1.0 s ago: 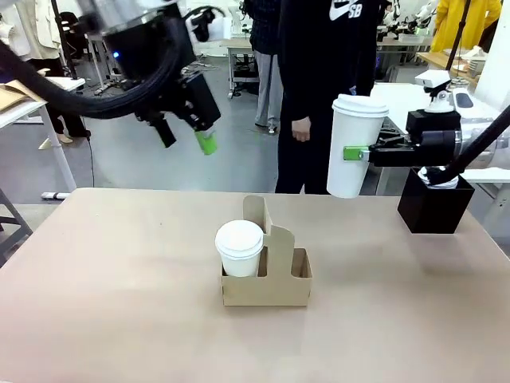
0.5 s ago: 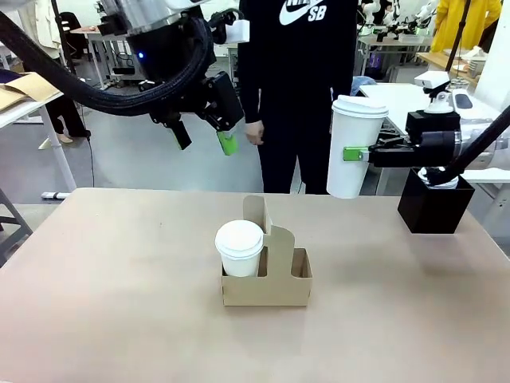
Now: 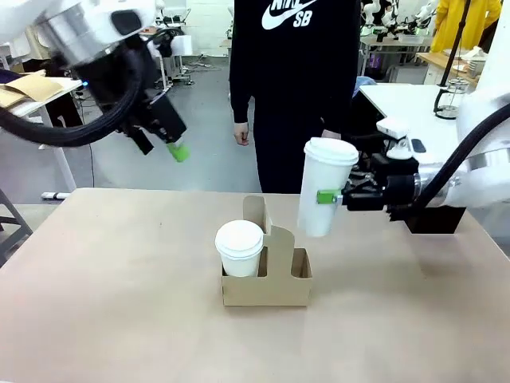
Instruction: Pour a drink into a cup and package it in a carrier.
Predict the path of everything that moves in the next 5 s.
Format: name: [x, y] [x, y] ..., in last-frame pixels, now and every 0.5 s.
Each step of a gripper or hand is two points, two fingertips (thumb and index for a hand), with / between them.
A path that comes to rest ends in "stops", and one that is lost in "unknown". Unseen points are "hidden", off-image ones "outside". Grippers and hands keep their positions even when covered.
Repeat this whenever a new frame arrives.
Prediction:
white lidded paper cup: [324, 187] [309, 210] [299, 227] [298, 240] [296, 250] [295, 257] stops
hand on the left: [247, 141]/[245, 145] [249, 155]/[246, 159] [236, 180]/[233, 185] [226, 190]/[222, 195] [231, 192]/[227, 198] [251, 191]/[246, 196] [250, 190]/[245, 196] [247, 191]/[242, 198] [246, 191]/[242, 197] [247, 191]/[242, 196] [252, 190]/[248, 196]
hand on the right: [325, 145]/[329, 150] [332, 168]/[338, 173] [323, 167]/[328, 172] [315, 186]/[320, 189] [329, 193]/[334, 199] [353, 198]/[358, 203] outside [345, 193]/[350, 197] [340, 193]/[346, 198] [338, 193]/[343, 198] [337, 193]/[342, 197]
robot's left gripper: [183, 160]/[153, 152] [154, 177]/[133, 168] [158, 176]/[138, 167] stops
robot's right gripper: [307, 180]/[315, 193] [291, 201]/[302, 217] [280, 216]/[291, 234] [279, 230]/[291, 248] [277, 244]/[292, 264] [277, 243]/[295, 268] [290, 226]/[305, 253] [337, 219]/[350, 242] [446, 200]/[442, 217] [475, 202]/[464, 216] [472, 199]/[462, 214]

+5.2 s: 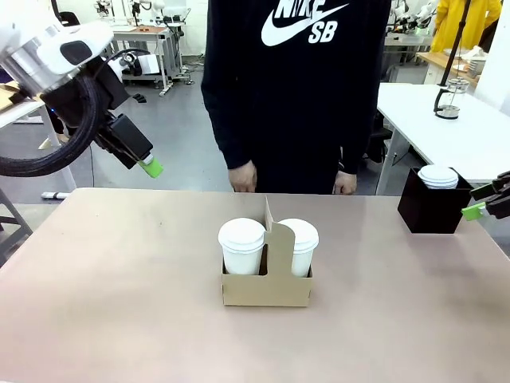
white lidded paper cup: [296, 256] [296, 256] [295, 242] [309, 192] [352, 128] [402, 108] [440, 102] [465, 102] stops
white lidded paper cup: [242, 255] [242, 255] [244, 241] [274, 193] [344, 135] [417, 113] [452, 103] [452, 103] [457, 104] stops
brown cardboard cup carrier: [267, 263] [267, 263] [266, 248] [289, 198] [348, 139] [406, 117] [447, 107] [462, 106] stops
hand on the left: [254, 190]/[250, 195] [269, 180]/[268, 188] [278, 204]/[271, 211] [305, 155]/[301, 160] [363, 101]/[358, 106] [423, 85]/[418, 88] [465, 75]/[465, 79] [484, 75]/[489, 78] [463, 91]/[468, 94] [403, 130]/[402, 134] [367, 154]/[363, 159]
hand on the right: [336, 192]/[341, 196] [335, 182]/[335, 186] [324, 164]/[319, 165] [309, 149]/[305, 150] [305, 136]/[302, 140] outside outside [461, 81]/[455, 82] outside outside outside

